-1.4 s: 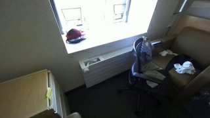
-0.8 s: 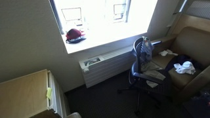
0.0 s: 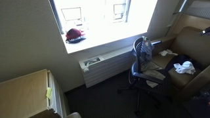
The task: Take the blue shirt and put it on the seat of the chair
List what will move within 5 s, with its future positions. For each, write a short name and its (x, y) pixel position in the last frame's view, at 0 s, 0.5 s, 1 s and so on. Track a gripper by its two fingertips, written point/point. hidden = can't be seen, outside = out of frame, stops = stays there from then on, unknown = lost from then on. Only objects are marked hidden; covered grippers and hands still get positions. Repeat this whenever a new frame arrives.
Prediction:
gripper: (207, 34)/(200, 34) (185, 45)/(179, 45) (172, 37)/(165, 37) (169, 41)/(163, 41) (168, 45)/(163, 45) (159, 49)/(154, 49) (154, 51)/(149, 51) (152, 54)/(147, 55) (149, 52)/(145, 52) (147, 53)/(146, 53) (145, 46)/(144, 46)

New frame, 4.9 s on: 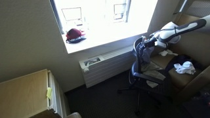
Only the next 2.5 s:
blue shirt: (145, 50) (146, 46) (149, 29) (161, 28) (164, 34) (160, 49)
gripper: (144, 49)/(143, 48) (150, 38)/(150, 37) (158, 10)/(158, 10) outside (174, 8)/(173, 8) (169, 35)/(168, 35)

